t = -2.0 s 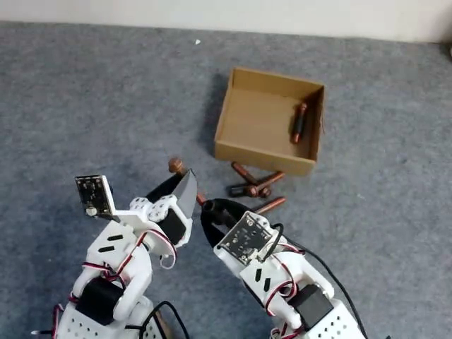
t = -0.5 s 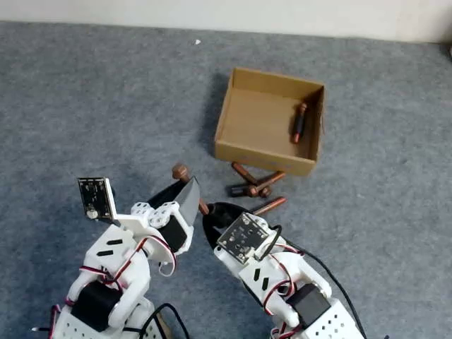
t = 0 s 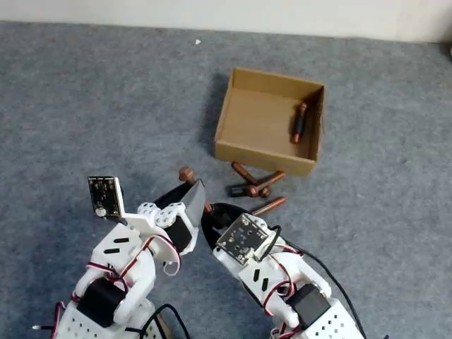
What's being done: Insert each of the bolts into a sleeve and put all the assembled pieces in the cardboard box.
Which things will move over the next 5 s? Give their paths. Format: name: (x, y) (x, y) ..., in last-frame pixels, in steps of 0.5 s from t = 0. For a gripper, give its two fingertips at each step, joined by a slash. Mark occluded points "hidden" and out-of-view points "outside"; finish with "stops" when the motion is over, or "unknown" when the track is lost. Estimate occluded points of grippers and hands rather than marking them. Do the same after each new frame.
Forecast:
copper bolt: (198, 192) (204, 196) (222, 210) (257, 190) (274, 158) (287, 124) (280, 126) (274, 128) (262, 129) (245, 130) (232, 131)
black sleeve: (213, 215) (216, 214) (222, 216) (255, 197) (272, 166) (285, 131) (280, 134) (275, 137) (264, 138) (248, 138) (234, 139)
left gripper: (189, 183)/(201, 179) (196, 190)/(210, 188) (210, 211)/(233, 216) (176, 193)/(204, 193) (152, 172)/(169, 172) (130, 151)/(133, 151) (130, 151)/(132, 151) (129, 151)/(132, 151) (129, 150)/(132, 150) (124, 150)/(127, 150) (117, 150)/(119, 150)
right gripper: (204, 216)/(218, 205) (208, 215)/(221, 202) (216, 215)/(232, 200) (249, 192)/(266, 182) (264, 160)/(282, 153) (275, 125)/(294, 121) (273, 130)/(291, 126) (271, 134)/(289, 131) (266, 157)/(284, 152) (246, 190)/(264, 182) (222, 216)/(239, 206)

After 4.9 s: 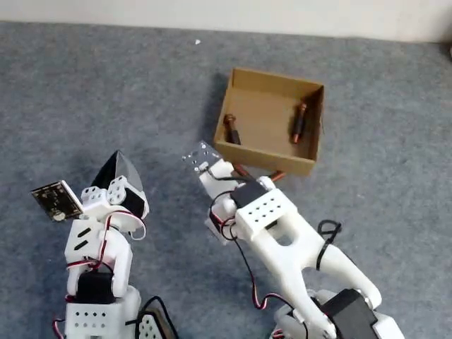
black sleeve: hidden hidden hidden hidden (234, 223) hidden hidden hidden hidden (251, 240) (256, 242)
right gripper: (222, 215)/(239, 205) (221, 219)/(238, 208) (225, 232)/(243, 220) (233, 219)/(250, 208) (235, 213)/(256, 203) (221, 229)/(243, 214) (220, 235)/(242, 220) (225, 232)/(242, 220) (230, 234)/(245, 222) (243, 215)/(261, 206) (248, 222)/(266, 212)

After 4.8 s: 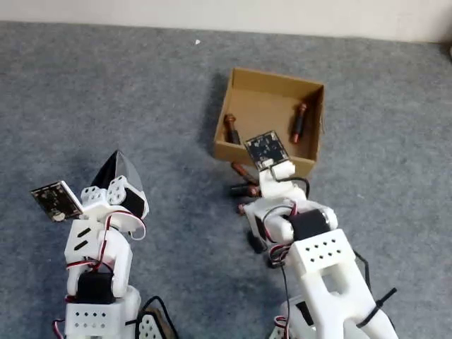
left gripper: (117, 150)/(119, 150) (117, 150)/(119, 150) (117, 150)/(119, 150) (117, 150)/(119, 150) (128, 154)/(133, 152) (157, 170)/(163, 168) (195, 196)/(200, 197) (214, 201)/(223, 204) (240, 202)/(252, 206) (246, 204)/(257, 211) (244, 203)/(255, 212)
right gripper: (249, 215)/(267, 206) (247, 232)/(264, 221) (245, 249)/(262, 236) (249, 247)/(263, 238) (266, 223)/(280, 217) (290, 196)/(306, 193) (312, 186)/(327, 188) (317, 184)/(333, 186) stops

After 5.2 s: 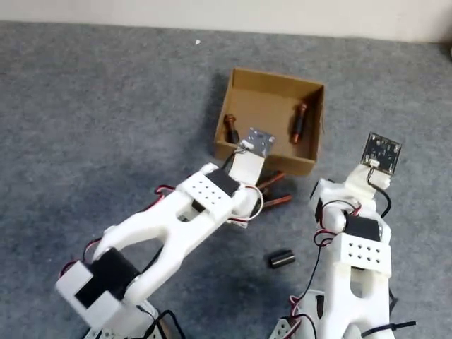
copper bolt: (268, 204) (268, 204) (269, 204) (239, 201) (230, 200) (228, 200) (224, 200) (215, 198) (207, 196) (204, 193) (202, 178)
black sleeve: hidden hidden hidden hidden hidden hidden hidden hidden hidden (299, 188) (285, 190)
left gripper: (242, 201)/(254, 212) (246, 199)/(269, 209) (250, 202)/(263, 208) (226, 194)/(236, 192) (219, 190)/(228, 187) (216, 189)/(226, 186) (214, 188)/(223, 185) (208, 187)/(218, 184) (201, 183)/(212, 181) (198, 179)/(209, 178) (197, 166)/(209, 165)
right gripper: (319, 183)/(335, 186) (319, 183)/(335, 186) (319, 183)/(335, 186) (319, 183)/(335, 186) (319, 183)/(335, 186) (319, 183)/(335, 186) (319, 183)/(335, 186) (319, 183)/(335, 186) (319, 183)/(334, 186) (298, 184)/(315, 186) (276, 187)/(293, 186)

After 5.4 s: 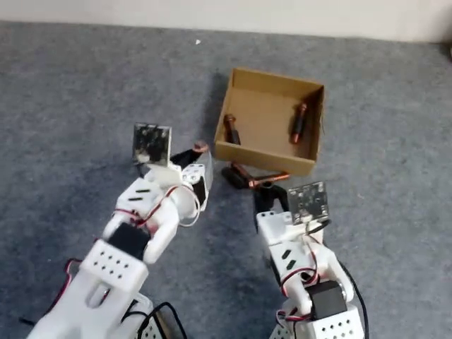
copper bolt: (201, 158) (209, 154) (217, 149) (221, 142) (222, 139) (231, 146) (232, 150) (230, 153) (232, 165) (242, 172) (261, 171)
black sleeve: (266, 193) (255, 185) (243, 176) (238, 173) (238, 173) hidden hidden hidden hidden (241, 179) (259, 179)
left gripper: (197, 150)/(209, 150) (204, 147)/(217, 149) (210, 144)/(225, 147) (214, 138)/(230, 141) (215, 135)/(232, 139) (224, 142)/(242, 146) (224, 146)/(242, 150) (222, 148)/(239, 152) (218, 156)/(243, 167) (205, 162)/(235, 176) (163, 156)/(175, 161)
right gripper: (257, 189)/(274, 186) (246, 183)/(263, 178) (235, 177)/(251, 169) (230, 174)/(246, 166) (230, 174)/(246, 166) (230, 174)/(246, 167) (229, 175)/(245, 167) (228, 176)/(244, 167) (226, 176)/(244, 168) (232, 175)/(252, 168) (251, 174)/(270, 168)

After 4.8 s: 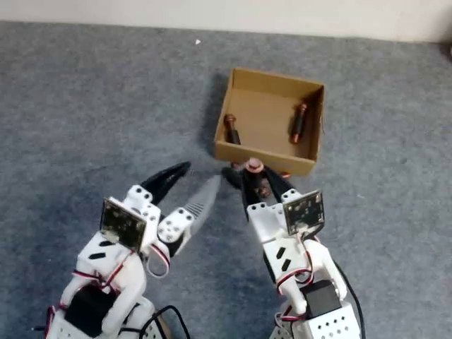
copper bolt: (254, 171) (264, 180) (273, 173) (295, 122) (303, 109) hidden hidden (304, 145) stops
black sleeve: (253, 178) (263, 188) (272, 182) (294, 131) (302, 117) hidden hidden (304, 146) stops
left gripper: (190, 164)/(220, 176) (142, 161)/(146, 162) (132, 175)/(137, 175) (133, 175)/(138, 175) (133, 175)/(138, 175) (132, 175)/(137, 175) (130, 175)/(135, 175) (115, 174)/(119, 174) stops
right gripper: (244, 173)/(263, 167) (255, 182)/(274, 177) (264, 176)/(282, 172) (284, 125)/(303, 124) (292, 112)/(311, 110) (289, 122)/(310, 120) (284, 129)/(310, 126) (232, 173)/(253, 163) (222, 185)/(241, 172) (225, 182)/(243, 170) (229, 179)/(246, 168)

